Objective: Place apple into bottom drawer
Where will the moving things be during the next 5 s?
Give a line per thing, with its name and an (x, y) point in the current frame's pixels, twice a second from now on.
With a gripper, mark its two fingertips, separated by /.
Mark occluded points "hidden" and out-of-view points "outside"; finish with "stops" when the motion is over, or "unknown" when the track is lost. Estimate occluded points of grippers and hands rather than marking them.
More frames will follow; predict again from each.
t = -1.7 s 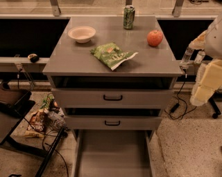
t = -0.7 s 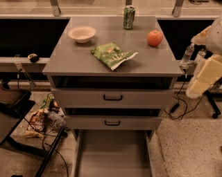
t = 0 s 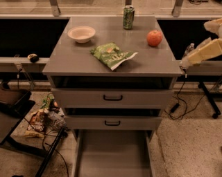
red apple: (155, 38) (155, 38) (155, 38) (155, 38) (155, 38) (155, 38) (155, 38) (153, 38) (152, 38) (154, 38) (161, 39)
robot gripper: (183, 63)/(205, 25) (177, 49)/(202, 21) (171, 42)/(199, 20) (163, 37)/(193, 19) (151, 32)/(182, 17) (146, 34)/(174, 20) (144, 37)/(165, 26) (144, 39)/(154, 32) (145, 39)/(150, 33) (147, 39)/(152, 33) (153, 40)/(159, 33)

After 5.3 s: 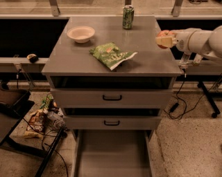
red apple: (165, 39) (178, 54) (204, 74) (214, 86) (202, 99) (185, 116) (169, 129) (166, 129) (152, 137) (134, 144) (126, 146)
robot gripper: (157, 40)/(163, 33) (168, 57)/(175, 46) (194, 78)/(201, 66) (204, 90)/(212, 78) (193, 103)/(202, 90) (176, 120)/(187, 107) (161, 134)/(171, 121) (159, 135)/(169, 121) (145, 142)/(154, 128) (127, 150)/(136, 137) (120, 151)/(128, 138)

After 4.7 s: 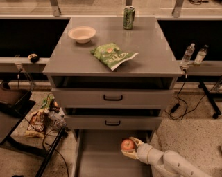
red apple: (128, 146) (125, 146) (120, 148) (115, 149) (110, 151) stops
robot gripper: (122, 151)/(130, 138) (119, 152)/(127, 139) (115, 153)/(122, 140) (110, 155)/(116, 142) (105, 156)/(111, 144) (106, 156)/(111, 144) (106, 156)/(111, 144) (106, 160)/(114, 141) (107, 164)/(116, 139) (110, 164)/(119, 138) (116, 164)/(124, 135)

